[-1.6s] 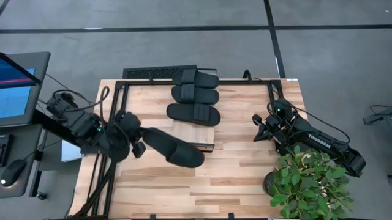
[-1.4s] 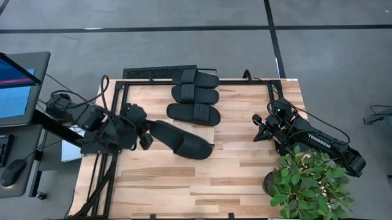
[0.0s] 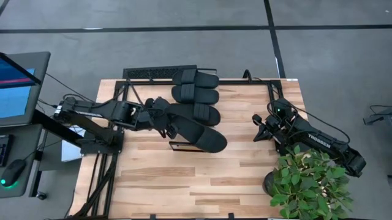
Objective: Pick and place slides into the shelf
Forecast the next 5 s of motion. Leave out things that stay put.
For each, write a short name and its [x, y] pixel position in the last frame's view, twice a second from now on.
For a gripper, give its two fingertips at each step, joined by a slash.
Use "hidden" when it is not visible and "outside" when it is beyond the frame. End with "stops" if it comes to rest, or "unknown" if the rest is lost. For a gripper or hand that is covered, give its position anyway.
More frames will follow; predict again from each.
robot's left gripper: [176, 114]/[176, 114] [173, 106]/[173, 106] [173, 110]/[173, 110] [174, 124]/[174, 124] [169, 128]/[169, 128] [168, 124]/[168, 124] [164, 103]/[164, 103] [180, 110]/[180, 110] [186, 97]/[186, 97] [206, 97]/[206, 97] [212, 92]/[212, 92]

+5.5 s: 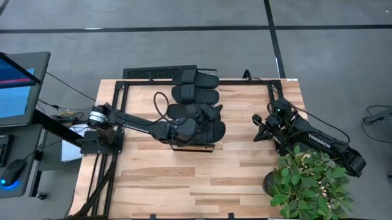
robot's left gripper: [221, 105]/[221, 105] [222, 109]/[222, 109] [220, 95]/[220, 95] [195, 87]/[195, 87] [175, 94]/[175, 94] [159, 96]/[159, 96] [149, 107]/[149, 107] [152, 109]/[152, 109] [142, 97]/[142, 97] [126, 94]/[126, 94] [121, 93]/[121, 93]

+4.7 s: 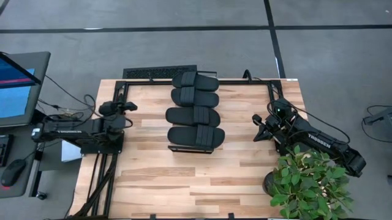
robot's left gripper: [122, 94]/[122, 94] [126, 94]/[126, 94] [138, 100]/[138, 100] [138, 101]/[138, 101] [137, 104]/[137, 104] stops

